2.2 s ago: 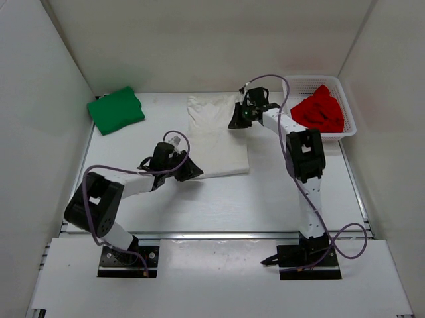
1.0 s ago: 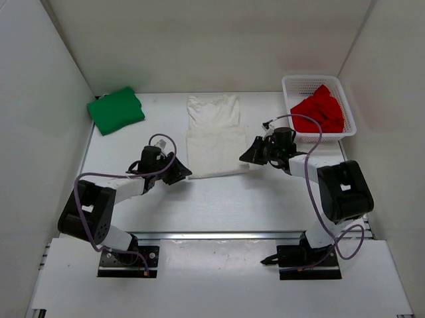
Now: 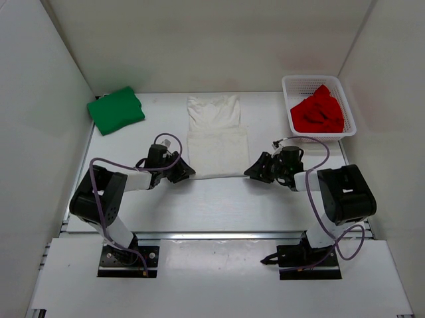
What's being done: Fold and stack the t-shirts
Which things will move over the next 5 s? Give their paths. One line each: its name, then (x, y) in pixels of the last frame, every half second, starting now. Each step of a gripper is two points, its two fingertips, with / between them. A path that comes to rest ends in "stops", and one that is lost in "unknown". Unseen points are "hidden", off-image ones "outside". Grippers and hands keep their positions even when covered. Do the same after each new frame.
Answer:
robot's left gripper: (189, 175)/(194, 172) (194, 177)/(194, 177) (181, 201)/(181, 201) (184, 133)/(184, 133) (183, 127)/(186, 125) (193, 117)/(198, 114) (196, 120)/(200, 117) (194, 124)/(198, 120) (191, 151)/(195, 148) (172, 133)/(185, 125) (178, 143)/(189, 138)
robot's right gripper: (245, 172)/(250, 176) (246, 175)/(247, 176) (245, 209)/(246, 209) (243, 129)/(245, 130) (239, 115)/(242, 116) (234, 121)/(235, 121) (231, 149)/(232, 149) (228, 119)/(229, 120) (233, 119)/(234, 119) (219, 112)/(224, 112) (226, 151)/(231, 152)

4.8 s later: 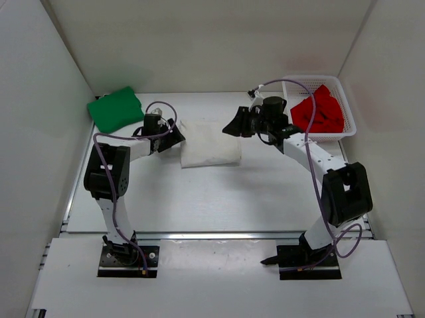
white t-shirt: (211, 144) (204, 124) (186, 102) (127, 111) (123, 111) stops
red t-shirt: (319, 112) (319, 112) (319, 112) (319, 112) (319, 112) (318, 111) (317, 110) (316, 109) (264, 91) (222, 157) (214, 177)
robot's left gripper: (172, 146)/(184, 139) (198, 139)/(198, 139) (175, 86)/(176, 86) (113, 127)/(120, 111) (197, 102)/(213, 96) (219, 174)/(235, 174) (210, 182)/(225, 182) (213, 178)/(226, 175) (188, 161)/(199, 153) (163, 155)/(174, 145) (171, 168)/(178, 164)
robot's right gripper: (223, 130)/(227, 130) (228, 152)/(232, 153) (240, 180)/(244, 181) (234, 187)/(238, 188) (239, 133)/(240, 134) (309, 98)/(319, 103) (313, 112)/(320, 115) (313, 93)/(314, 93) (277, 39)/(279, 39) (236, 100)/(237, 100) (247, 142)/(248, 143)

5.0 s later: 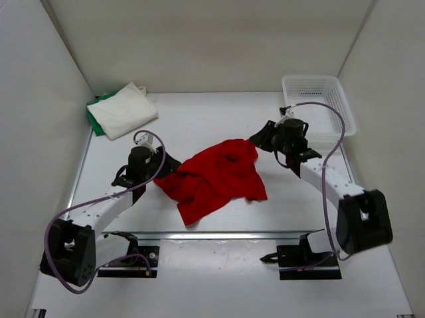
red t-shirt: (214, 177) (216, 176) (218, 175) (216, 165) (215, 162) (215, 162) (216, 162) (214, 161) (209, 161) (209, 164) (209, 165)
robot's left gripper: (174, 166)/(180, 163) (158, 190)/(173, 183) (181, 163)/(181, 163) (164, 155)/(173, 150) (149, 176)/(156, 170) (156, 168)/(159, 166) (161, 164)/(161, 164) (159, 151)/(159, 151) (138, 138)/(138, 138) (150, 147)/(150, 147) (159, 157)/(159, 157)
robot's right gripper: (250, 139)/(253, 140) (259, 197)/(267, 199) (262, 193)/(263, 193) (271, 193)/(272, 193) (267, 200)/(269, 201) (267, 199)/(269, 200) (267, 198)/(269, 198) (266, 191)/(267, 191) (243, 202)/(252, 202) (248, 219)/(254, 219) (240, 218)/(244, 218)

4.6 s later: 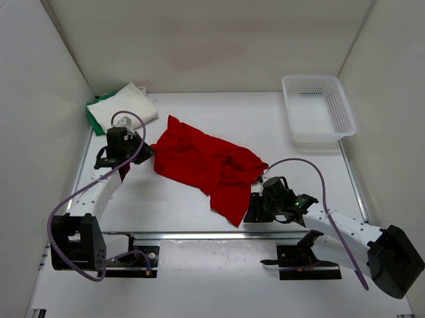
red t-shirt: (209, 165) (210, 165) (210, 164) (210, 165) (210, 165) (211, 166) (211, 166) (211, 166) (213, 149) (215, 138) (213, 129)
robot's left gripper: (155, 150)/(155, 150) (160, 158)/(160, 158) (164, 167)/(164, 167) (166, 168)/(166, 168) (170, 168)/(170, 168) (171, 168)/(171, 168) (171, 168)/(171, 168) (171, 169)/(171, 169) (168, 141)/(168, 141) (116, 59)/(116, 59) (150, 88)/(150, 88)
robot's right gripper: (244, 221)/(251, 221) (242, 210)/(244, 211) (252, 203)/(261, 204) (244, 211)/(251, 212) (242, 215)/(250, 215) (246, 219)/(256, 218) (242, 219)/(252, 218) (245, 218)/(248, 218) (256, 178)/(258, 178) (302, 68)/(305, 68) (269, 71)/(271, 71)

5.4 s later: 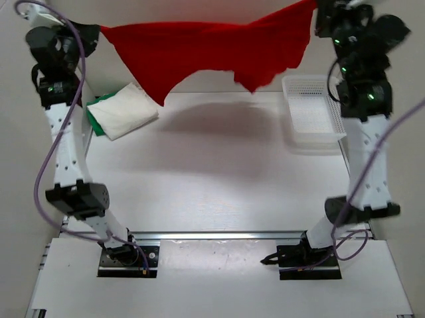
red t-shirt: (209, 51) (210, 109) (212, 152) (216, 163) (216, 161) (215, 157) (215, 156) (215, 155) stops
robot's left gripper: (100, 26)/(100, 26) (133, 123)/(133, 123) (137, 172)/(137, 172) (138, 175)/(138, 175) (144, 168)/(144, 168) (143, 153)/(143, 153) (143, 150)/(143, 150) (139, 158)/(142, 153) (138, 178)/(143, 171) (146, 176)/(147, 175) (144, 171)/(144, 171)
robot's right gripper: outside (290, 137)/(292, 137) (275, 190)/(277, 190) (274, 205)/(275, 206) (280, 179)/(282, 179) (275, 159)/(277, 160) (278, 155)/(279, 155) (277, 149)/(279, 149) (275, 168)/(278, 169) (281, 184)/(289, 188) (285, 178)/(287, 179)

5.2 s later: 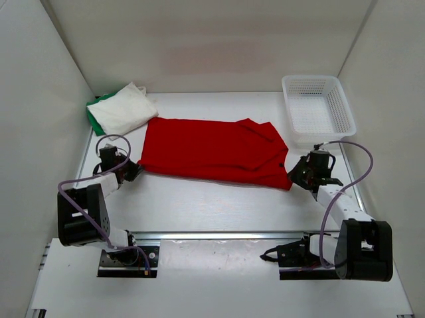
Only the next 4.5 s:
red t-shirt: (215, 152) (215, 153) (216, 156) (216, 162) (214, 166) stops
robot's left gripper: (143, 167)/(143, 167) (144, 171)/(144, 171) (145, 171)/(145, 171) (140, 187)/(140, 187) (132, 185)/(146, 173) (180, 179)/(181, 179) (179, 186)/(179, 186) (184, 187)/(185, 187) (181, 148)/(182, 147) (166, 139)/(167, 138)
robot's right gripper: (287, 174)/(290, 176) (281, 185)/(289, 190) (285, 190)/(286, 191) (290, 197)/(291, 198) (283, 174)/(285, 175) (260, 181)/(261, 182) (254, 180)/(255, 181) (239, 149)/(240, 150) (261, 125)/(263, 126) (265, 127)/(271, 129)

